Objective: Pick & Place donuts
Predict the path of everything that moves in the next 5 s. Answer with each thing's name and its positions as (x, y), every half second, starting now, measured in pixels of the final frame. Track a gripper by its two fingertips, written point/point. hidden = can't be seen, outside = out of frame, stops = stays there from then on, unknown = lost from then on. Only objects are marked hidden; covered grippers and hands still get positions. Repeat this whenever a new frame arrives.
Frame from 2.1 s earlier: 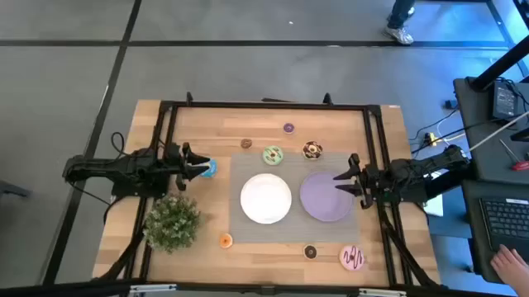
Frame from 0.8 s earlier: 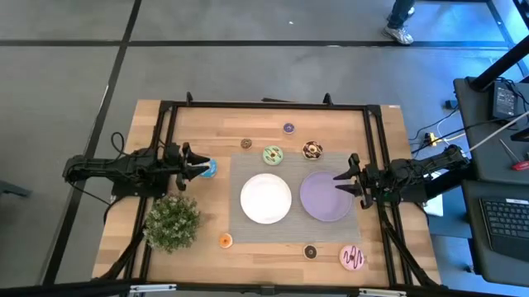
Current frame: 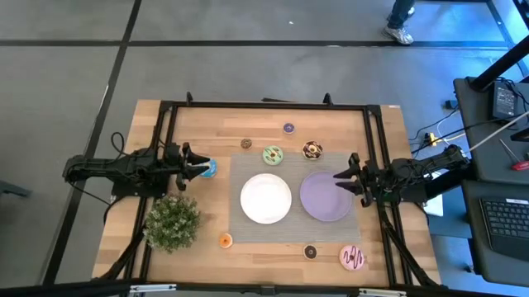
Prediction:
large chocolate drizzled donut: (312, 150) (312, 150) (312, 150) (312, 150) (312, 150) (312, 150) (313, 151) (323, 167) (325, 184) stops
robot's left gripper: (210, 160)/(210, 168) (210, 160)/(210, 168) (205, 143)/(206, 149) (202, 138)/(205, 143) (202, 137)/(204, 142) (199, 133)/(202, 138) stops
robot's right gripper: (335, 182)/(334, 176) (344, 144)/(346, 140) (330, 129)/(335, 127) (320, 138)/(326, 135) (316, 141)/(328, 135) (313, 151)/(323, 145) (316, 149)/(320, 146) (325, 165)/(327, 164) (328, 180)/(331, 178) (328, 183)/(330, 181) (325, 185)/(332, 179)

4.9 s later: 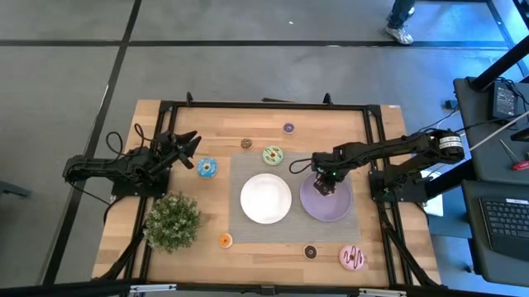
large pink donut: (351, 257) (351, 257) (351, 257) (351, 257) (351, 257) (351, 257) (349, 240) (332, 210) (328, 206) stops
robot's right gripper: (326, 184)/(332, 179) (323, 175)/(331, 170) (333, 211)/(341, 206) (352, 241)/(361, 236) (354, 256)/(363, 250) (353, 257)/(359, 254) (345, 239)/(347, 237) (329, 204)/(332, 202) (328, 204)/(331, 202) (328, 206)/(335, 202) (330, 205)/(338, 200)

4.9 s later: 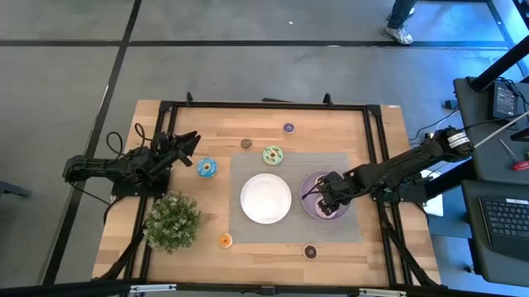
robot's left gripper: (197, 132)/(201, 136) (198, 133)/(201, 136) (200, 135)/(202, 138) (203, 138)/(205, 145) (203, 133)/(209, 139) (228, 130)/(238, 135) (238, 139)/(246, 143) (241, 142)/(248, 146) (242, 143)/(246, 145) (242, 141)/(245, 142) (252, 155)/(253, 157)
robot's right gripper: (328, 206)/(336, 201) (314, 188)/(322, 182) (308, 167)/(316, 161) (314, 162)/(321, 156) (314, 149)/(322, 144) stops

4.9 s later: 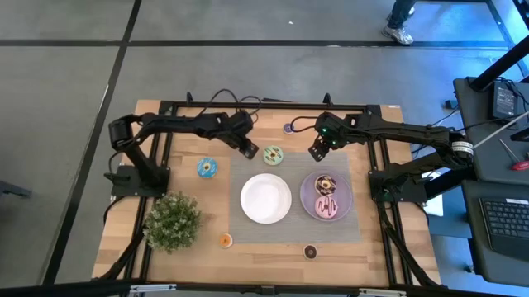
robot's left gripper: (250, 149)/(251, 150) (256, 170)/(257, 172) (260, 181)/(260, 183) (261, 182)/(262, 185) (263, 184)/(264, 186) (262, 184)/(264, 188) (256, 175)/(260, 181) (250, 149)/(254, 154) stops
robot's right gripper: (315, 147)/(323, 141) (306, 142)/(314, 136) (306, 142)/(313, 136) (306, 141)/(313, 136) (306, 141)/(313, 136) (306, 142)/(313, 136) (306, 142)/(313, 136) (287, 147)/(294, 142) (274, 154)/(281, 149) (277, 155)/(284, 150) (281, 155)/(283, 153)

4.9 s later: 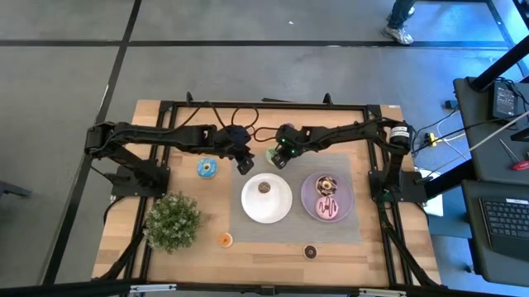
large green donut: (275, 156) (290, 170) (305, 184) (317, 195) stops
robot's left gripper: (250, 150)/(254, 156) (250, 149)/(254, 156) (250, 148)/(254, 154) (250, 148)/(254, 155) (250, 148)/(254, 154) (250, 148)/(254, 154) (250, 148)/(254, 155) (246, 148)/(250, 155) (241, 158)/(245, 164) (253, 178)/(255, 185) (254, 208)/(256, 221)
robot's right gripper: (280, 155)/(282, 153) (300, 157)/(301, 155) (323, 179)/(324, 178) (321, 193)/(322, 191) (318, 195)/(319, 193) (317, 196)/(322, 190) (315, 190)/(321, 184) (316, 186)/(321, 180) (320, 174)/(326, 169) (320, 166)/(324, 159) (318, 169)/(322, 161)

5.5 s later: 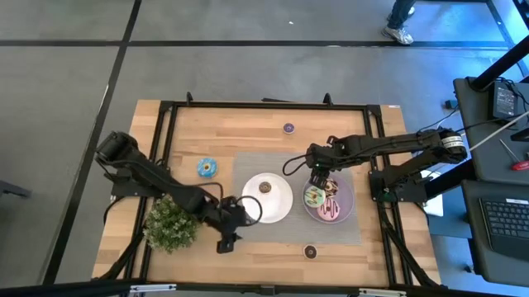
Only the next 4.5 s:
robot's left gripper: (242, 224)/(242, 238) (231, 229)/(231, 242) (228, 226)/(227, 240) (226, 229)/(226, 241) (232, 232)/(232, 238) (253, 207)/(254, 211) (253, 189)/(254, 192) (252, 196)/(252, 199) stops

